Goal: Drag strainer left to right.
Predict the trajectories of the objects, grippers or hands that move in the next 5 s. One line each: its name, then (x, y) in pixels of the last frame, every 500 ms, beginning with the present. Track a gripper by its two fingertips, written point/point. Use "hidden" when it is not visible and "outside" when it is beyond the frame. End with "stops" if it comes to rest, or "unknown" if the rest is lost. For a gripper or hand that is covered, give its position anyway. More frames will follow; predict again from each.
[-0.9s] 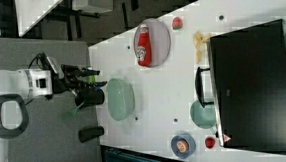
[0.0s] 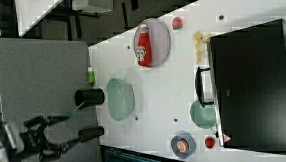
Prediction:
green oval strainer: (120, 99) (120, 99) (120, 99) (120, 99) (121, 99) (122, 99) (123, 98) (130, 98) (138, 98) (149, 95) (160, 92)
black robot gripper: (70, 117)/(81, 139) (87, 108)/(94, 126) (102, 101)/(107, 116) (116, 96)/(118, 111) (123, 93)/(125, 108) (125, 92)/(126, 108) (126, 90)/(129, 107) (136, 90)/(137, 108) (145, 89)/(147, 108) (157, 85)/(159, 106) (169, 81)/(171, 103)

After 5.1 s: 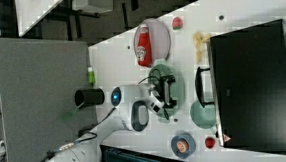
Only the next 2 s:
green oval strainer: (166, 91) (171, 93) stops
black robot gripper: (175, 80)/(177, 103) (183, 80)/(185, 101) (168, 83)/(170, 104) (133, 89)/(139, 110) (109, 92)/(118, 114)

